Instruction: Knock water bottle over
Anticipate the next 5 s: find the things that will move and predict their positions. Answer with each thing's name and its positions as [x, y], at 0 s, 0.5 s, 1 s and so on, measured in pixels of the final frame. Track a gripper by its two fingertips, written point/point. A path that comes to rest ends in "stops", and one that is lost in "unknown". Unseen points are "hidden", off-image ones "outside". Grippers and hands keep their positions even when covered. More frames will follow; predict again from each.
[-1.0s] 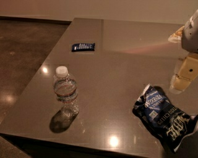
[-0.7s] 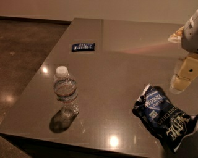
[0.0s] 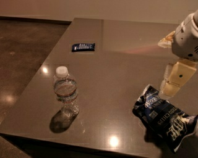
clear plastic water bottle: [66, 92] [66, 92] [66, 92] [66, 92] [66, 92] [66, 92] [66, 92] [66, 90] [67, 85] [75, 74] [85, 65]
robot gripper with yellow fingers: [163, 97]/[159, 44] [142, 104]/[142, 50] [119, 106]/[123, 52] [101, 108]/[107, 54] [87, 112]/[95, 56] [71, 116]/[82, 59] [62, 114]/[74, 60] [58, 106]/[69, 62] [60, 92]/[68, 68] [69, 79]/[73, 58] [78, 69]/[81, 51]

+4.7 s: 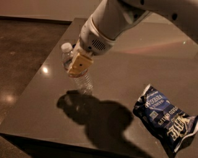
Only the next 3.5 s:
clear plastic water bottle: [78, 69] [88, 62] [97, 60] [103, 61] [107, 63] [111, 65] [115, 67] [117, 68]
robot gripper with yellow fingers: [71, 73]/[75, 55] [82, 67]/[84, 50] [91, 65]/[92, 49] [97, 66]/[98, 51] [101, 68]/[101, 53] [104, 71]/[104, 56] [107, 74]/[107, 59] [109, 76]/[109, 61]

